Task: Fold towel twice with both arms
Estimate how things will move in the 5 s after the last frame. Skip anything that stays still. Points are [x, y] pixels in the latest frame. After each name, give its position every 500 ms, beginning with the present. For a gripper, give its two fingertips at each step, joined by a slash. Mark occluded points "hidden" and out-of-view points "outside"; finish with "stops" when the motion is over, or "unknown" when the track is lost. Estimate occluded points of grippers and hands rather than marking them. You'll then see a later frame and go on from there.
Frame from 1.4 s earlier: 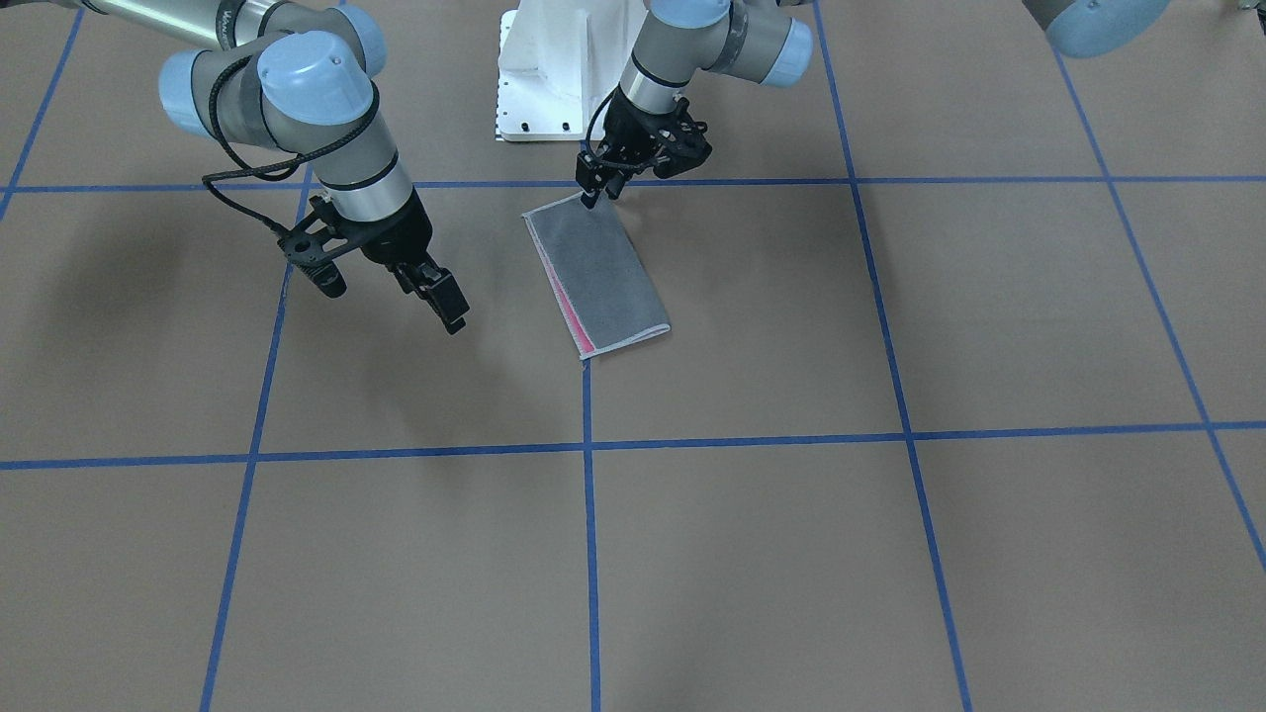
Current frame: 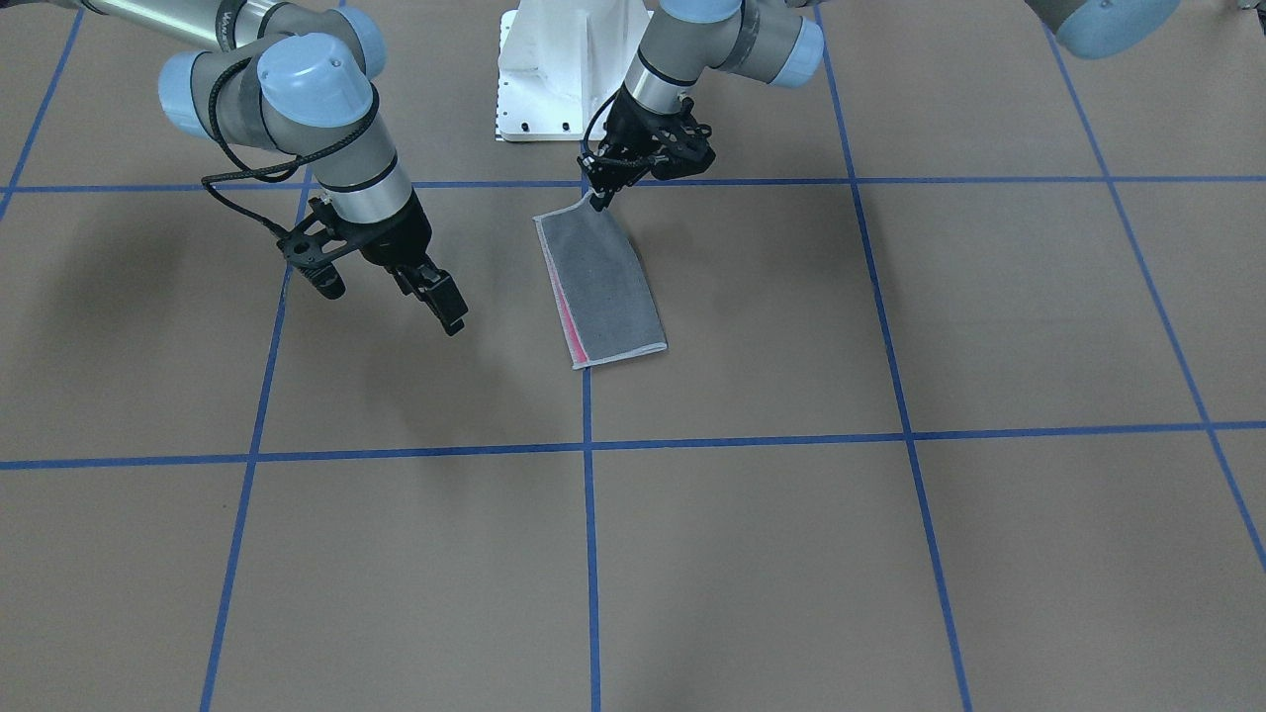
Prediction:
grey towel with pink inner side: [601, 283] [605, 298] [608, 313] [608, 327] [604, 340] [596, 361] [587, 384] [587, 397] [589, 407] stops
robot's left gripper: [595, 209]/[595, 210] [614, 225]/[614, 225] [633, 243]/[633, 243] [640, 257]/[640, 257] [612, 267]/[612, 267] [594, 310]/[593, 310] [572, 351]/[571, 351] [567, 391]/[567, 391] [578, 414]/[578, 414] [578, 446]/[578, 447] [592, 460]/[576, 470]
robot's right gripper: [455, 329]/[415, 291] [455, 329]/[415, 291] [455, 329]/[415, 291] [455, 329]/[415, 291] [451, 332]/[411, 294] [408, 347]/[366, 309] [378, 354]/[335, 316] [374, 355]/[331, 316] [373, 355]/[330, 317] [375, 356]/[331, 317] [387, 355]/[343, 318]

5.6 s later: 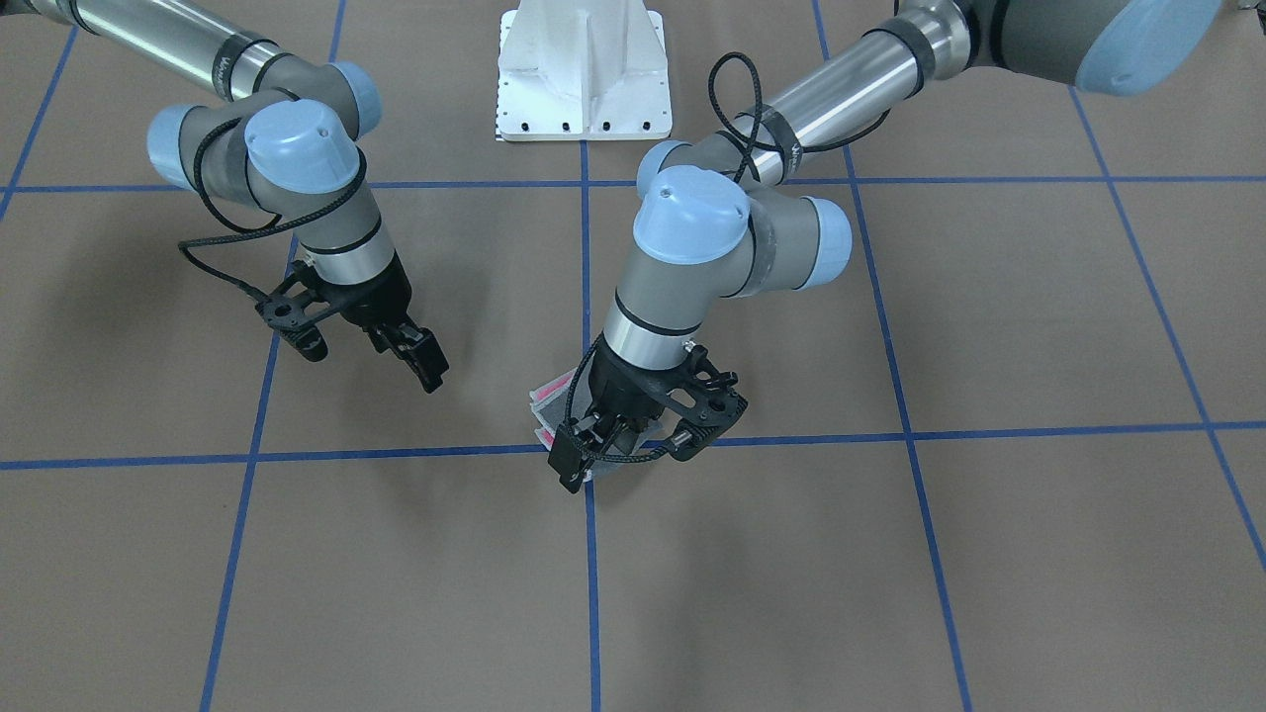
robot's left gripper: [619, 450]/[569, 484] [693, 413]/[647, 444] [736, 388]/[692, 415] stops
robot's right gripper: [440, 393]/[397, 356] [493, 430]/[451, 395] [534, 430]/[492, 401] [555, 433]/[517, 408] [558, 444]/[531, 426] [552, 442]/[539, 434] [549, 436]/[549, 436] [551, 423]/[551, 422] [545, 408]/[545, 408] [548, 406]/[547, 405] [540, 415]/[505, 390]

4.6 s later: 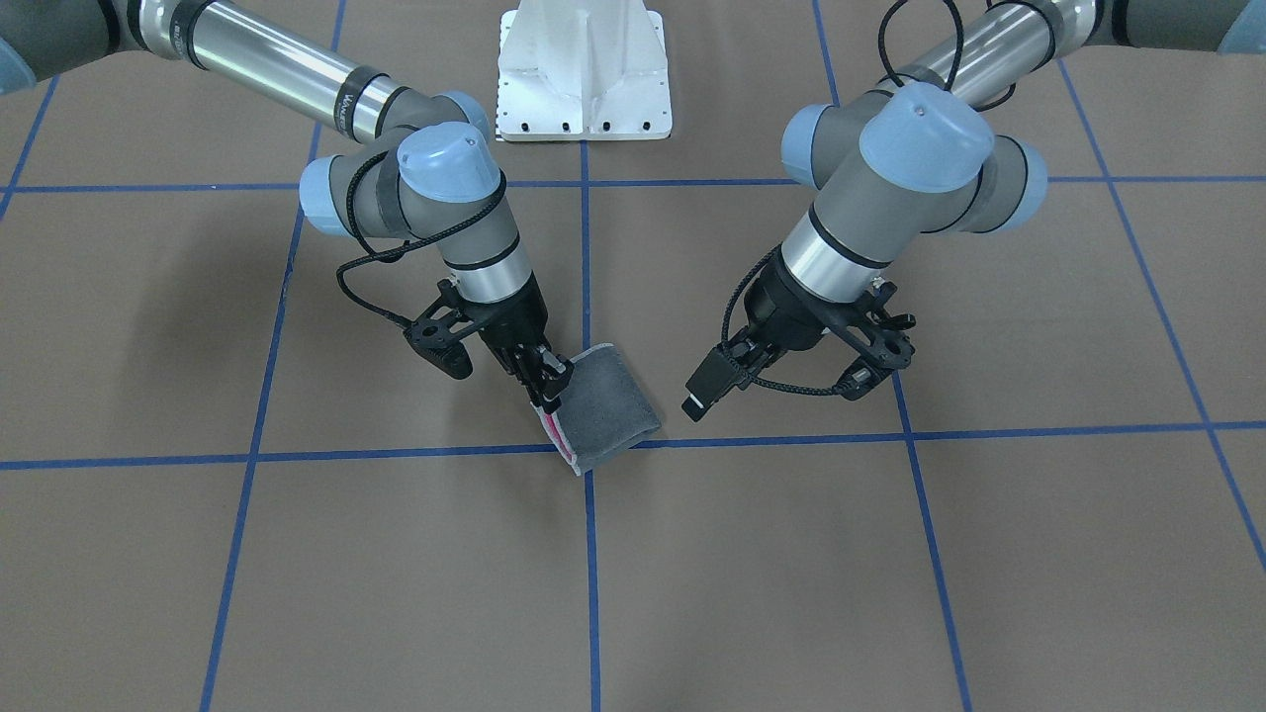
robot's left gripper: [733, 387]/[689, 414] [724, 393]/[680, 421] [649, 413]/[601, 433] [633, 423]/[585, 437] [795, 446]/[739, 463] [1043, 410]/[972, 412] [1241, 350]/[1159, 339] outside/[1231, 289] outside/[1231, 280] stops
robot's right gripper: [549, 407]/[545, 405] [525, 411]/[485, 383] [442, 410]/[400, 377] [407, 422]/[366, 387] [325, 445]/[276, 414] [161, 450]/[96, 431] [7, 416]/outside outside outside outside outside

